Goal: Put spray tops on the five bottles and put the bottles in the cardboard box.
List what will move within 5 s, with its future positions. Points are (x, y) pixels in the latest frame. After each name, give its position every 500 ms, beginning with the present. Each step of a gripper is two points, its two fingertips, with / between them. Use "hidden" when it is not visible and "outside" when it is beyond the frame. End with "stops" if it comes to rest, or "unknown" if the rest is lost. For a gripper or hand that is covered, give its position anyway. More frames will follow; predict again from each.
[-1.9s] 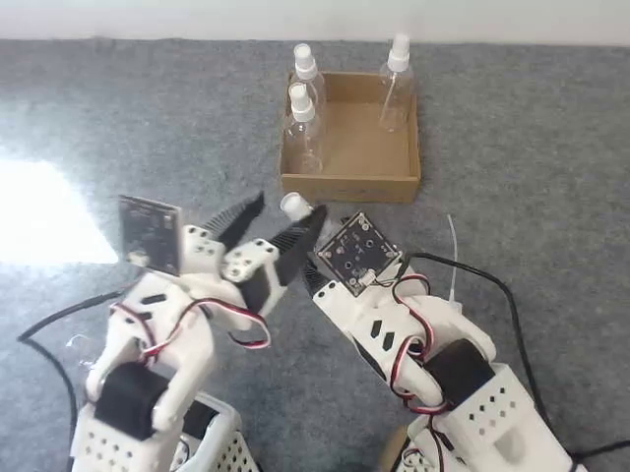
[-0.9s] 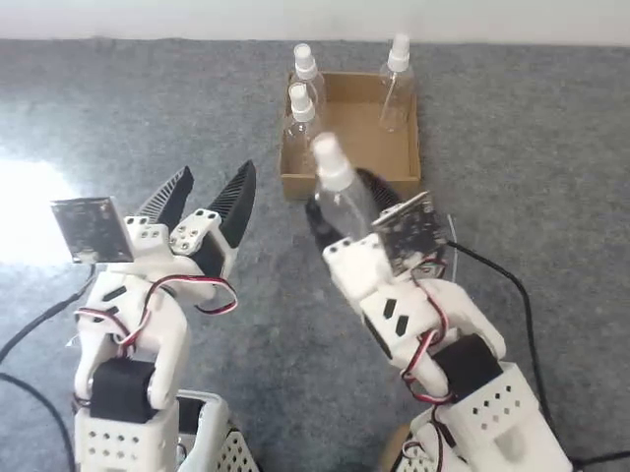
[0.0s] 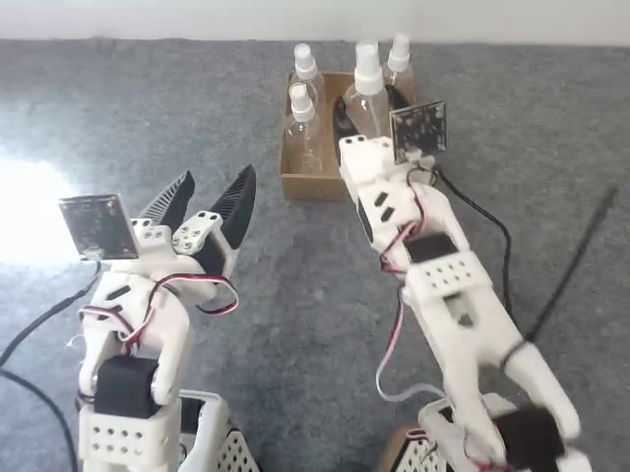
left gripper: (190, 170)/(252, 164) (182, 169)/(244, 162) (175, 169)/(236, 159) stops
right gripper: (339, 96)/(387, 85) (342, 96)/(388, 86) (346, 96)/(390, 88) (347, 96)/(389, 89) (343, 96)/(385, 90) (340, 97)/(382, 92) (340, 98)/(383, 93) (341, 100)/(387, 95) (344, 107)/(392, 101) (345, 112)/(395, 105) (344, 118)/(397, 111)

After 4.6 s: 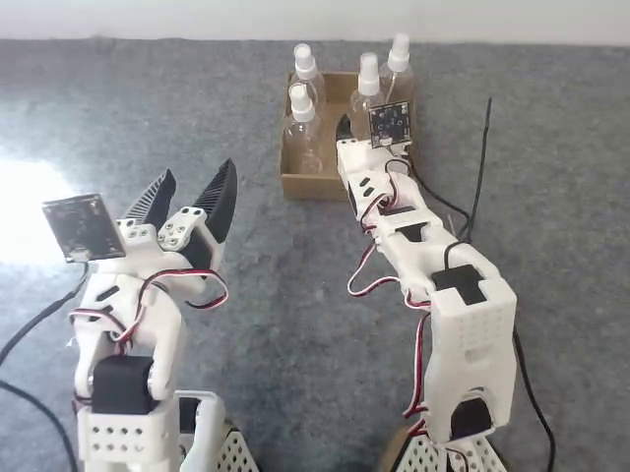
clear bottle without top: (117, 369) (117, 369) (117, 369) (117, 369) (117, 369) (117, 369) (117, 369) (123, 361) (132, 347) (142, 334) (190, 319)
left gripper: (170, 168)/(231, 157) (170, 168)/(231, 157) (170, 168)/(231, 157) (156, 171)/(217, 157) (85, 183)/(148, 153) (14, 258)/(58, 220) outside outside outside (54, 359)/(116, 328) (98, 307)/(168, 294)
right gripper: (345, 113)/(396, 106) (344, 120)/(397, 112) (346, 124)/(400, 116) (351, 127)/(407, 119) (361, 137)/(416, 127) (367, 142)/(423, 132) stops

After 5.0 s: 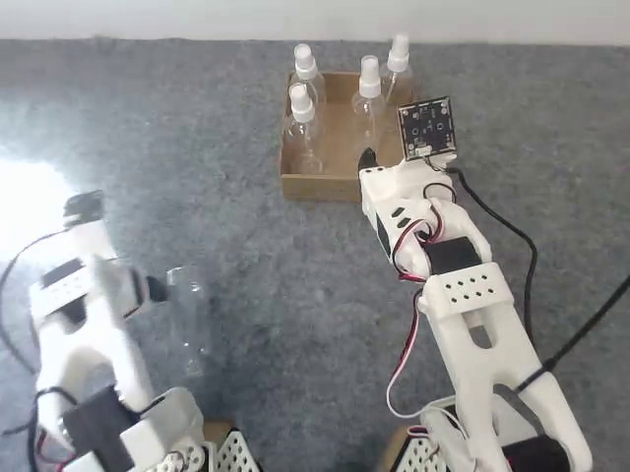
clear bottle without top: (190, 319) (248, 313) (259, 314) (284, 328) (274, 317) (259, 304) (259, 304) hidden hidden hidden (317, 297)
left gripper: (98, 307)/(168, 294) (148, 265)/(220, 267) (173, 260)/(245, 271) (226, 256)/(291, 284) (177, 242)/(250, 252) (93, 246)/(168, 218) (55, 257)/(126, 221) (44, 263)/(113, 222) (43, 262)/(109, 219) stops
right gripper: (368, 147)/(424, 136) (369, 149)/(424, 138) (372, 148)/(427, 138) (372, 148)/(427, 138) (364, 166)/(417, 151) (337, 209)/(381, 184) (291, 309)/(314, 239) (269, 351)/(277, 269) (259, 350)/(264, 278) (278, 339)/(278, 275) (303, 327)/(299, 270)

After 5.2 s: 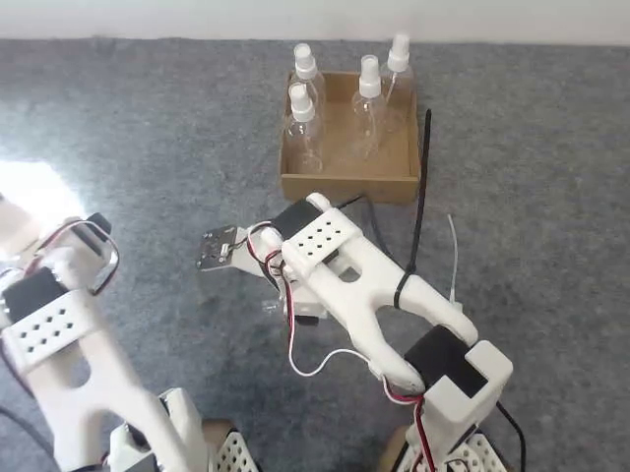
right gripper: (313, 323)/(307, 267) (299, 328)/(296, 272) (286, 333)/(284, 277) (276, 336)/(277, 279) (272, 336)/(276, 278) (269, 327)/(282, 272) (265, 314)/(288, 264) (270, 316)/(288, 271) (278, 322)/(285, 281) (325, 307)/(342, 275) (371, 293)/(399, 268)

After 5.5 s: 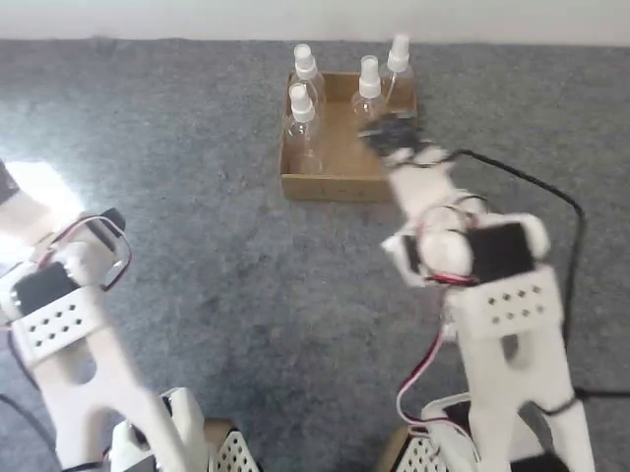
left gripper: (47, 254)/(119, 209) (108, 237)/(195, 214) (202, 236)/(296, 244) (283, 257)/(373, 283) (333, 273)/(412, 303) (371, 281)/(436, 309) (408, 290)/(461, 316) (412, 288)/(453, 315) (413, 290)/(451, 319) (431, 302)/(475, 333) (423, 301)/(457, 333)
right gripper: (418, 279)/(456, 262) (482, 277)/(523, 271) (537, 284)/(577, 290) (552, 297)/(592, 307) (554, 303)/(593, 315) (563, 305)/(600, 320) (571, 307)/(607, 325) (571, 307)/(607, 325) (570, 306)/(607, 325) (565, 303)/(602, 320) (563, 303)/(601, 320)

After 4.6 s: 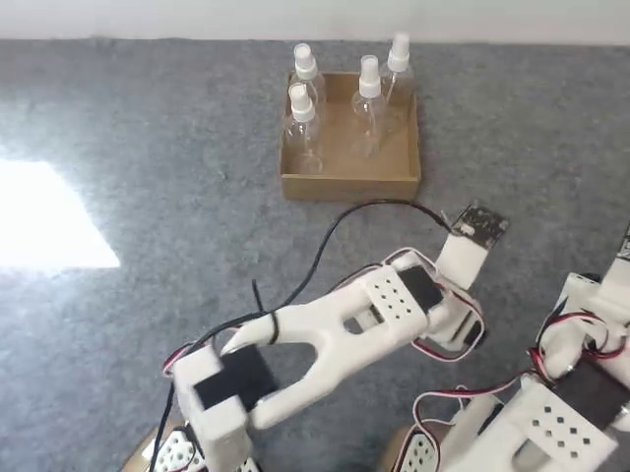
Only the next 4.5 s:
white spray top with tube: (457, 285) hidden hidden hidden hidden hidden hidden (354, 319) (315, 307) (280, 298)
left gripper: (435, 305)/(480, 336) (421, 301)/(453, 333) (418, 300)/(448, 332) (421, 300)/(447, 325) (425, 300)/(446, 317) (387, 306)/(399, 325) (348, 313)/(351, 333) (308, 308)/(305, 330) (266, 287)/(260, 308) (229, 271)/(222, 292)
right gripper: (564, 303)/(601, 320) (563, 303)/(601, 320) (563, 303)/(600, 320) (563, 303)/(600, 320) (562, 304)/(600, 321) (562, 304)/(600, 321) (562, 305)/(600, 321) (545, 296)/(584, 309) (503, 275)/(546, 276) (449, 250)/(494, 240)

